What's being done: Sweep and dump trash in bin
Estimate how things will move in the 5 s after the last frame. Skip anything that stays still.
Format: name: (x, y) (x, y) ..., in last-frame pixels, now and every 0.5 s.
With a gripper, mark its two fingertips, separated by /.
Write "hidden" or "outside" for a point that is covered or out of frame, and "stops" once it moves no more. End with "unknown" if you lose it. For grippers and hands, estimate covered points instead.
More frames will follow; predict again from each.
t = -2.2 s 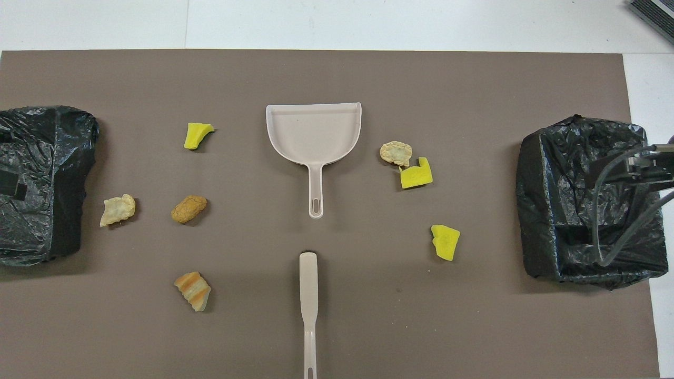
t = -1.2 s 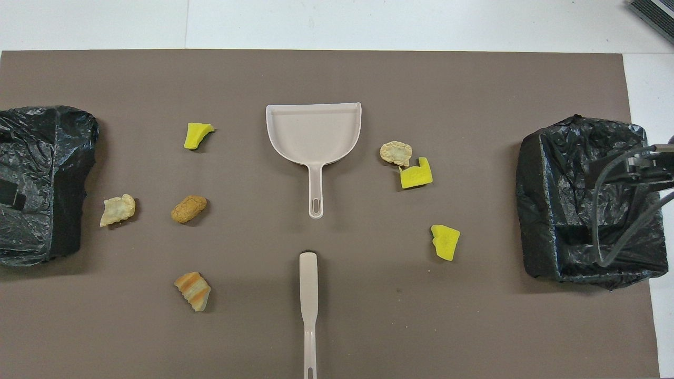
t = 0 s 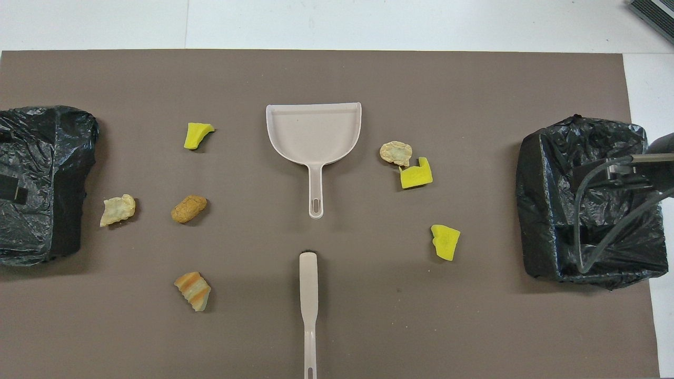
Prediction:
robot's left gripper: (18, 196)/outside (59, 199)/outside (139, 233)/(75, 230) (202, 282)/(142, 277) (262, 296)/(210, 294) (291, 311)/(243, 310) (307, 322)/(261, 320) (323, 335)/(280, 334) (331, 344)/(289, 345) (332, 348)/(291, 349) (318, 348)/(303, 349)
robot's right gripper: (634, 186)/(574, 185) (631, 187)/(571, 186) (597, 186)/(542, 189) (547, 176)/(495, 181) (491, 170)/(445, 178) (433, 165)/(390, 171) (379, 172)/(338, 174) (342, 173)/(303, 173) (335, 182)/(299, 184) (331, 181)/(310, 182) (331, 181)/(319, 181)

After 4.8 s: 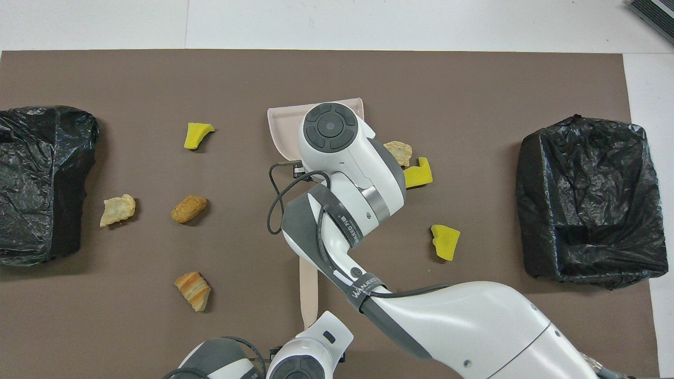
beige dustpan: (318, 143) (318, 144) (320, 141) (321, 135) (340, 141) (355, 188) (353, 206) (350, 211) (347, 210) (346, 210) (342, 210)
beige hand brush: (309, 314) (305, 316) (273, 311) (220, 281) (152, 238) (109, 207) (86, 204) (87, 212) (109, 217) (165, 216) (191, 220)
pale ridged pastry piece: (118, 211) (118, 211) (118, 211) (118, 211) (118, 211) (118, 211) (118, 211) (119, 211) (134, 214) (186, 220) (211, 228)
brown oval nugget: (190, 208) (190, 208) (190, 208) (190, 208) (190, 208) (190, 208) (190, 208) (190, 208) (191, 208) (211, 208) (224, 208)
robot's left gripper: (327, 347)/(295, 349) (314, 350)/(303, 351) (293, 349)/(282, 352) (241, 310)/(229, 316) (169, 269)/(156, 273) (118, 239)/(105, 241) (90, 236)/(76, 237) (91, 242)/(78, 243) (113, 245)/(101, 246) (169, 245)/(157, 245) (209, 252)/(197, 253)
robot's right gripper: (331, 179)/(320, 179) (338, 183)/(312, 184) (335, 192)/(322, 193) (344, 185)/(330, 188) (395, 172)/(385, 182) (411, 189)/(408, 202) (410, 201)/(409, 215) (407, 202)/(407, 215) (405, 201)/(404, 214) (403, 201)/(403, 214) (398, 202)/(398, 215)

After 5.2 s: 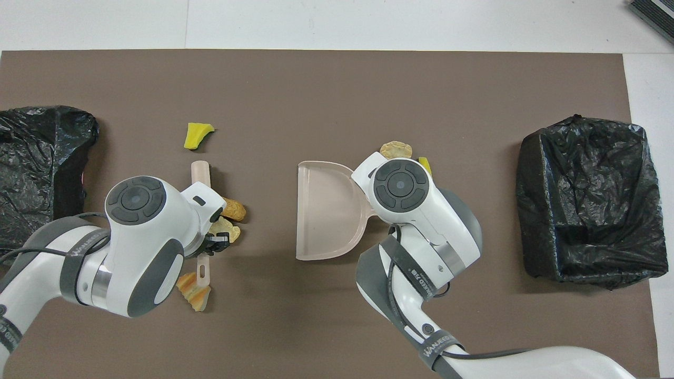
beige dustpan: (340, 211) (340, 211) (341, 212) (341, 217) stops
beige hand brush: (201, 221) (181, 226) (140, 259) (125, 303) (147, 328) (179, 330) (197, 315) (211, 300) (228, 270) (241, 251) (270, 255)
pale ridged pastry piece: (221, 231) (220, 231) (220, 231) (220, 231) (220, 231) (220, 231) (220, 231) (221, 229) (225, 218) (241, 196) (264, 188)
brown oval nugget: (229, 208) (229, 208) (229, 208) (229, 208) (229, 208) (229, 208) (229, 208) (229, 207) (230, 197) (239, 175) (243, 167)
orange-striped croissant piece: (193, 291) (193, 291) (193, 291) (193, 291) (193, 291) (193, 291) (201, 284) (215, 271) (232, 244) (247, 224) (288, 226)
robot's left gripper: (211, 250)/(199, 251) (193, 251)/(181, 254) (150, 290)/(136, 294) (137, 332)/(123, 338) (167, 357)/(154, 364) (206, 355)/(195, 362) (220, 334)/(210, 342) (236, 321)/(227, 329) (253, 289)/(244, 297) (262, 268)/(253, 274) (279, 280)/(268, 282)

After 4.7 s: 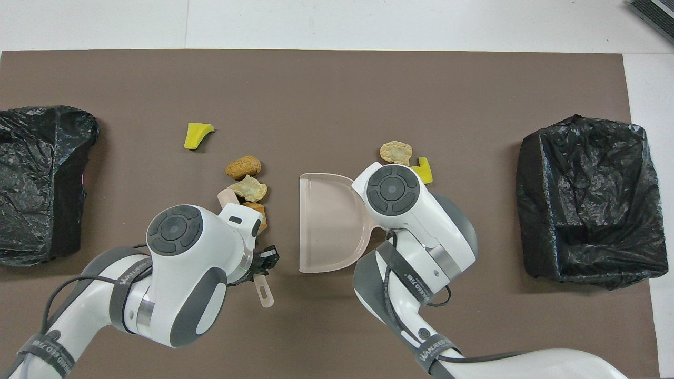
beige hand brush: (245, 245) (286, 261) (281, 246) (276, 231) (215, 190) (175, 152) (168, 146) (187, 163) (235, 195) (285, 221) (287, 222)
yellow sponge piece: (198, 135) (198, 135) (198, 135) (198, 135) (198, 135) (198, 135) (200, 136) (216, 146) (263, 180) (311, 208) (320, 213)
pale ridged pastry piece: (249, 189) (274, 186) (274, 186) (274, 186) (274, 186) (274, 186) (274, 186) (275, 188) (290, 202) (325, 237) (328, 242)
brown oval nugget: (243, 167) (243, 167) (243, 167) (243, 167) (243, 167) (243, 167) (243, 167) (247, 171) (272, 192) (305, 229) (294, 240)
orange-striped croissant piece: (254, 218) (309, 230) (325, 237) (341, 243) (341, 243) (342, 243) (344, 245) (341, 242) (339, 241) (344, 238) (345, 238)
robot's left gripper: (264, 269)/(254, 274) (294, 290)/(283, 291) (330, 310)/(318, 309) (278, 262)/(266, 261) (211, 221)/(200, 219) (160, 181)/(150, 177) (155, 175)/(145, 171) (169, 190)/(160, 185) (215, 224)/(208, 217) (272, 255)/(265, 248) (279, 257)/(271, 251)
robot's right gripper: (401, 214)/(401, 227) (402, 214)/(402, 227) (402, 214)/(401, 227) (402, 214)/(402, 227) (402, 214)/(402, 227) (402, 214)/(402, 227) (406, 219)/(405, 232) (406, 226)/(403, 239) stops

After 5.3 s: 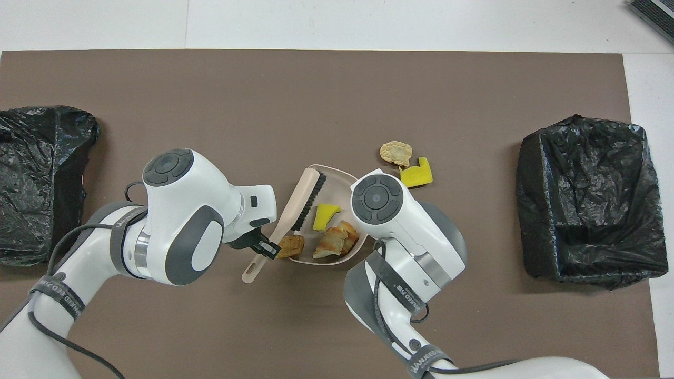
beige dustpan: (341, 220) (350, 219) (357, 224) (356, 231) (352, 237) (358, 227) (371, 217) (406, 202) (484, 184) (578, 167) (624, 180)
beige hand brush: (288, 222) (273, 209) (251, 251) (254, 281) (312, 285) (307, 278) (293, 295) (294, 331) (300, 351) (304, 358) (306, 357)
yellow sponge piece: (325, 216) (333, 215) (335, 217) (338, 220) (350, 213) (359, 204) (372, 193) (407, 177) (484, 158) (578, 141) (625, 157)
pale ridged pastry piece: (330, 244) (332, 241) (329, 245) (332, 253) (340, 261) (348, 254) (360, 246) (395, 234) (472, 218) (564, 203) (600, 213)
brown oval nugget: (289, 246) (290, 249) (291, 248) (301, 247) (336, 241) (347, 230) (359, 221) (394, 207) (471, 188) (565, 171) (605, 182)
orange-striped croissant piece: (345, 238) (355, 239) (365, 242) (365, 248) (363, 251) (370, 242) (382, 233) (420, 219) (497, 203) (589, 188) (635, 202)
robot's left gripper: (273, 253)/(265, 248) (260, 242)/(251, 238) (247, 291)/(236, 290) (253, 310)/(242, 311) (324, 316)/(313, 316) (321, 312)/(310, 312) (294, 320)/(283, 320) outside outside outside outside
robot's right gripper: (401, 225)/(398, 238) (412, 215)/(411, 228) (416, 209)/(418, 222) (413, 211)/(416, 223) (410, 214)/(413, 227) (415, 208)/(417, 222) (430, 193)/(433, 207) (473, 176)/(477, 190) (550, 155)/(555, 170) (661, 147)/(664, 162) outside

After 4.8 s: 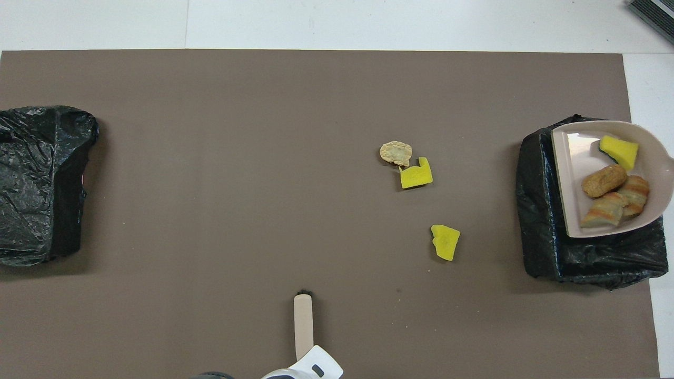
beige dustpan: (618, 177) (636, 187) (643, 200) (652, 191) (653, 186) (622, 191) (556, 189) (494, 166) (444, 146) (394, 141) (341, 143)
yellow sponge piece: (619, 152) (637, 167) (624, 183) (601, 172) (594, 167) hidden hidden hidden (605, 176) stops
pale ridged pastry piece: (605, 212) (591, 216) (563, 213) (562, 213) (562, 213) (562, 213) hidden hidden hidden hidden (562, 213)
brown oval nugget: (605, 180) (605, 185) (583, 201) (585, 203) (586, 203) (586, 203) hidden hidden hidden hidden (586, 203)
orange-striped croissant piece: (632, 197) (640, 211) (602, 227) (598, 248) (597, 252) (597, 252) (597, 252) hidden hidden hidden (597, 252)
robot's left gripper: outside outside (300, 337)/(258, 342) (240, 265)/(189, 266) (211, 233)/(157, 234) (177, 220)/(123, 216) (139, 187)/(83, 186) (123, 171)/(65, 166) (116, 163)/(56, 158) (114, 163)/(53, 158) (111, 162)/(50, 157)
robot's right gripper: outside outside outside outside outside outside (641, 188)/(642, 205) (556, 194)/(550, 208) (500, 200)/(488, 208) (420, 202)/(406, 206) (345, 202)/(332, 203)

